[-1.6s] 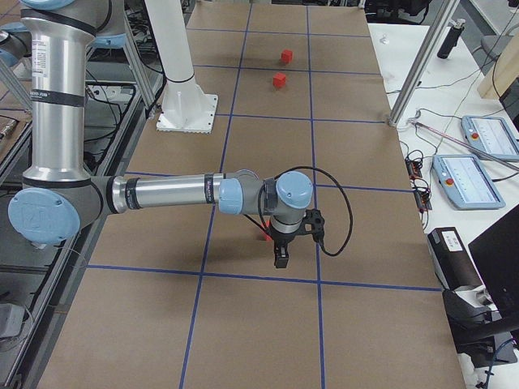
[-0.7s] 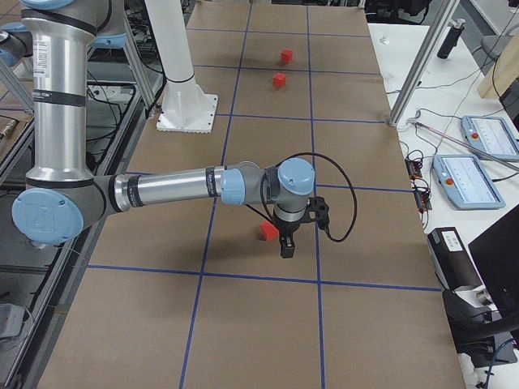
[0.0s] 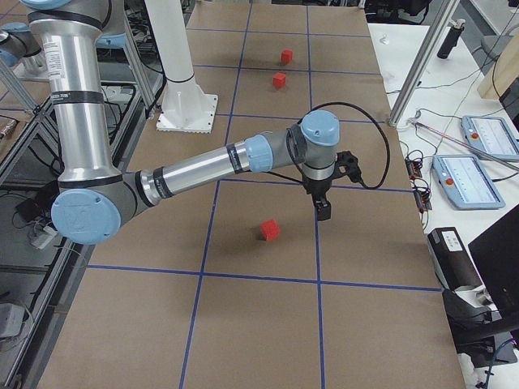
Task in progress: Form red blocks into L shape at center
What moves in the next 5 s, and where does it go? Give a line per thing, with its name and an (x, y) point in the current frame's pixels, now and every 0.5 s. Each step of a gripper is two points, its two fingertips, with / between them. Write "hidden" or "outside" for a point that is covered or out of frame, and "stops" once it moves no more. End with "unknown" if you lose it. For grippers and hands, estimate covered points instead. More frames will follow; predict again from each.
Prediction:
red cube: (270, 230) (270, 230) (270, 230) (270, 230) (269, 230) (269, 230) (269, 230) (270, 215) (272, 173) (275, 130) (274, 112)
robot's right gripper: (309, 197)/(318, 222) (314, 191)/(326, 215) (298, 207)/(309, 230) (281, 209)/(289, 229) (266, 214)/(274, 235) (263, 218)/(271, 238) (269, 221)/(275, 237) (273, 214)/(278, 225) (290, 170)/(292, 180) (286, 121)/(285, 130) (275, 109)/(274, 116)

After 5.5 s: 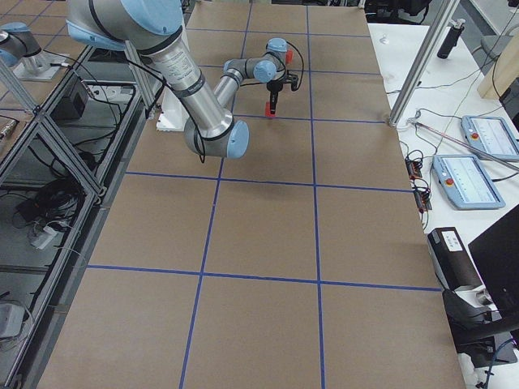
robot's left gripper: outside/(285, 0) outside/(285, 1) outside/(285, 1) outside/(285, 1) outside/(286, 0) outside (312, 2)/(304, 9) (305, 35)/(297, 40) (294, 62)/(288, 67) (289, 75)/(281, 82) (284, 78)/(276, 86)
robot's right gripper: (273, 108)/(272, 114) (275, 109)/(274, 115) (275, 110)/(274, 117) (275, 110)/(274, 118) (282, 101)/(281, 113) (309, 102)/(309, 117) (332, 142)/(338, 160) (321, 197)/(330, 219) (301, 228)/(308, 253) (298, 232)/(304, 257) (298, 232)/(304, 257)

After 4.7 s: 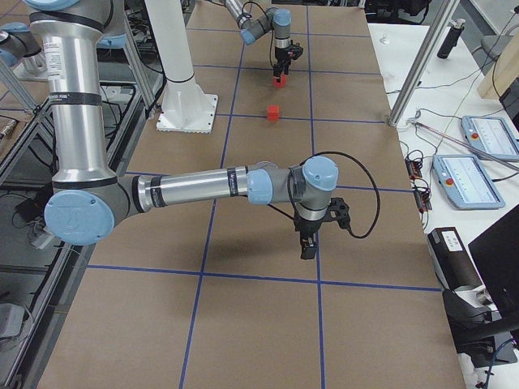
red cube: (279, 80) (279, 81) (278, 81) (279, 86) (281, 95) (283, 104) (285, 107) (288, 109) (290, 111) (287, 112) (284, 114)
robot's left gripper: (286, 77)/(279, 84) (283, 79)/(276, 87) (281, 82)/(277, 87) (281, 81)/(277, 86) (289, 94)/(286, 100) (284, 104)/(284, 111) (283, 110)/(283, 117) (285, 110)/(285, 116) (292, 110)/(293, 116) (293, 109)/(295, 115) (285, 113)/(286, 119)

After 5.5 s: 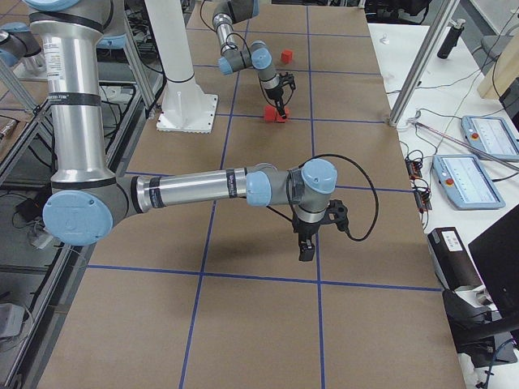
robot's left gripper: (284, 113)/(285, 120) (284, 112)/(285, 118) (281, 108)/(281, 115) (278, 110)/(278, 117) (277, 110)/(278, 117) (277, 111)/(277, 118) (277, 111)/(277, 118) (277, 111)/(277, 117) (277, 110)/(277, 118) (277, 109)/(277, 118) (277, 99)/(275, 110)

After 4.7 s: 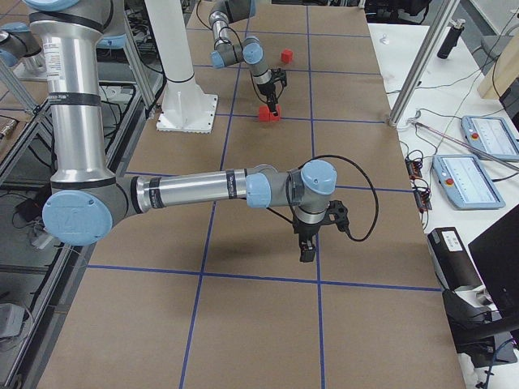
red cube: (286, 57) (286, 57) (286, 57) (286, 57) (286, 57) (286, 57) (286, 57) (286, 57) (288, 58) (293, 60) (299, 61)
robot's left gripper: (276, 106)/(276, 117) (280, 92)/(277, 103) (293, 68)/(287, 78) (299, 47)/(291, 56) (295, 42)/(286, 50) (294, 48)/(287, 56) (292, 51)/(285, 58) (288, 55)/(282, 61) (286, 58)/(282, 62) (292, 61)/(288, 65) (300, 65)/(294, 68)
robot's right gripper: (298, 234)/(303, 259) (298, 234)/(303, 259) (294, 237)/(300, 262) (288, 247)/(293, 274) (287, 248)/(292, 275) (289, 246)/(294, 274) (290, 245)/(295, 273) stops

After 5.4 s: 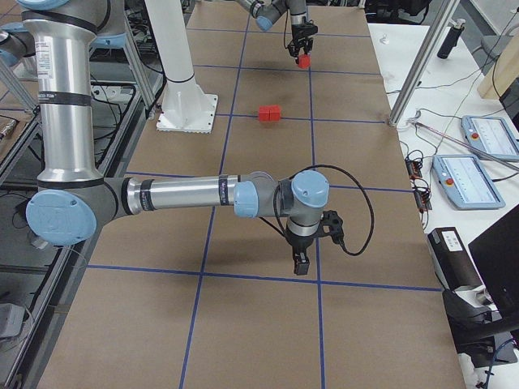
red cube: (303, 62) (305, 62) (304, 64) (291, 80) (282, 92) (276, 100) (276, 101) stops
robot's left gripper: (305, 63)/(297, 66) (313, 61)/(305, 65) (309, 65)/(300, 67) (295, 80)/(286, 80) (285, 95)/(275, 95) (280, 102)/(270, 102) (279, 103)/(269, 103) stops

